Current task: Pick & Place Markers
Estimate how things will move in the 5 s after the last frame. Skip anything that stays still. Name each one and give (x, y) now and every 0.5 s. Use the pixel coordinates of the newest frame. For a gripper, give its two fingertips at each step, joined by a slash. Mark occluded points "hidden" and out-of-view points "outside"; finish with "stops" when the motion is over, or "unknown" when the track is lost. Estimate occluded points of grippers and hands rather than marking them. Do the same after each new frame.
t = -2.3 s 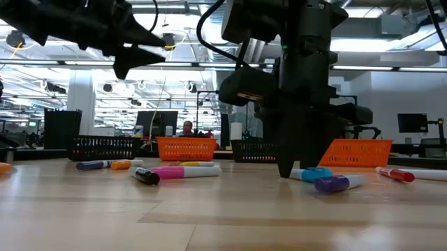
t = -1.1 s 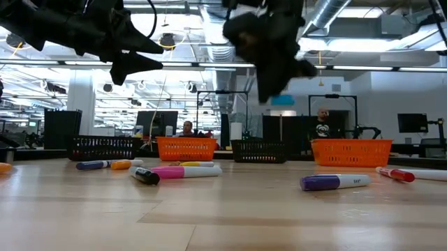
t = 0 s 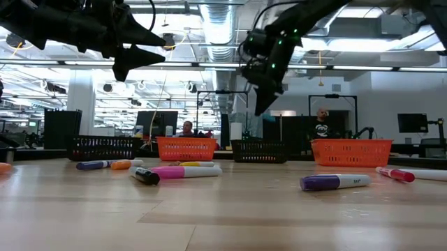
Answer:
light blue-capped marker: (262, 116) (261, 128) hidden hidden hidden hidden hidden hidden hidden hidden hidden
robot's right gripper: (257, 115)/(257, 115) (253, 141)/(254, 141) (255, 146)/(256, 146) (254, 141)/(255, 140) (252, 48)/(251, 50) (324, 48)/(325, 50) (388, 77)/(388, 78) (411, 95)/(410, 96) (420, 93)/(418, 94) (419, 91)/(417, 94) (422, 89)/(414, 96)

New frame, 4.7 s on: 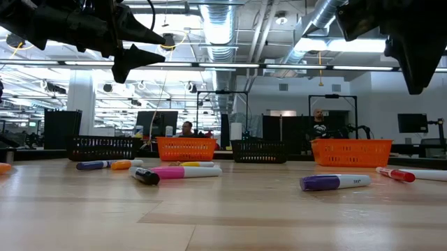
pink-capped marker: (434, 175) (434, 175) (434, 175) (434, 175) (434, 175) (436, 175) (438, 167) (415, 129) (350, 77) (296, 52) (288, 78)
robot's right gripper: (421, 89)/(416, 95) (433, 108)/(428, 110) (444, 160)/(438, 158) outside/(444, 181) outside outside outside (434, 134)/(435, 135) (336, 79)/(337, 80) (296, 52)/(296, 53) (290, 79)/(290, 80)

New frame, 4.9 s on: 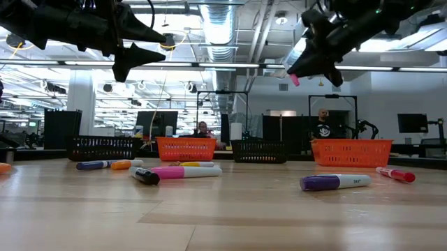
pink-capped marker: (292, 75) (270, 93) (263, 132) (263, 135) (263, 137) (263, 139) hidden hidden hidden hidden hidden
robot's left gripper: (165, 57)/(166, 41) (166, 58)/(166, 42) (166, 58)/(166, 42) (165, 59)/(167, 44) (165, 59)/(167, 44) (165, 59)/(167, 44) (165, 59)/(167, 44) (165, 59)/(167, 44) (165, 59)/(167, 44) (163, 64)/(164, 47) (132, 55)/(134, 27)
robot's right gripper: (289, 76)/(290, 76) (266, 92)/(267, 93) (258, 131)/(258, 131) (260, 140)/(261, 140) (257, 139)/(257, 139) (257, 139)/(257, 139) (258, 140)/(259, 140) (257, 135)/(259, 134) (246, 88)/(246, 90) (246, 65)/(247, 71) (240, 62)/(240, 67)

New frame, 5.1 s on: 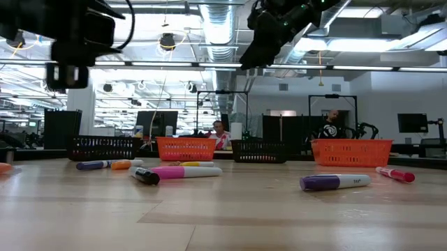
robot's left gripper: (120, 51)/(123, 20) (114, 46)/(118, 13) (125, 56)/(136, 27) (49, 113)/(75, 99) outside/(6, 130) outside/(3, 139) outside/(15, 136) outside/(16, 132) outside/(13, 132) outside outside
robot's right gripper: (240, 62)/(241, 68) (240, 62)/(240, 67) (240, 63)/(241, 68) (241, 63)/(241, 68) (240, 62)/(240, 67) (239, 62)/(240, 67) (239, 62)/(240, 67) (239, 62)/(240, 67) (239, 62)/(240, 67) (235, 60)/(234, 65) (244, 82)/(246, 88)

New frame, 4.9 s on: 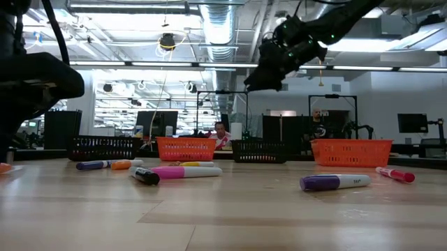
orange-capped marker: (2, 168) (3, 167) (8, 155) (82, 116) (156, 76) (185, 59) (193, 55) (193, 55) stops
robot's left gripper: outside outside outside (72, 96)/(76, 93) (157, 79)/(160, 76) (193, 56)/(194, 53) (193, 60)/(194, 57) (194, 58)/(196, 56) stops
robot's right gripper: (243, 83)/(246, 88) (244, 78)/(246, 84) (244, 78)/(246, 84) (246, 63)/(243, 73) (239, 46)/(232, 61) (218, 47)/(213, 64) (201, 32)/(196, 52) (195, 41)/(194, 60) (190, 41)/(190, 58) (190, 48)/(190, 51) (190, 49)/(190, 50)

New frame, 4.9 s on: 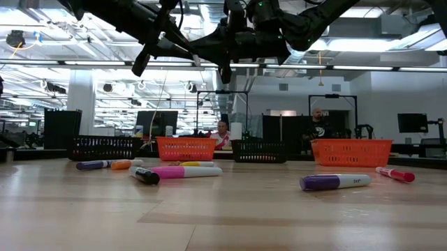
orange-capped marker: (196, 56) (198, 61) (220, 94) (242, 113) (254, 119) hidden hidden hidden hidden hidden hidden
robot's left gripper: (196, 56)/(197, 54) (194, 59)/(199, 50) (190, 66)/(200, 50) (180, 80)/(190, 69) (180, 81)/(189, 70) (178, 83)/(187, 73) (170, 96)/(180, 88) (171, 94)/(179, 86) (148, 120)/(157, 111) (149, 118)/(157, 109) (155, 113)/(163, 102)
robot's right gripper: (190, 48)/(190, 50) (194, 54)/(194, 55) (212, 88)/(212, 89) (241, 115)/(242, 115) (250, 130)/(250, 130) (251, 153)/(251, 153) (252, 153)/(254, 153) (251, 146)/(253, 145) (234, 90)/(236, 94) (259, 66)/(262, 72) (290, 50)/(293, 58)

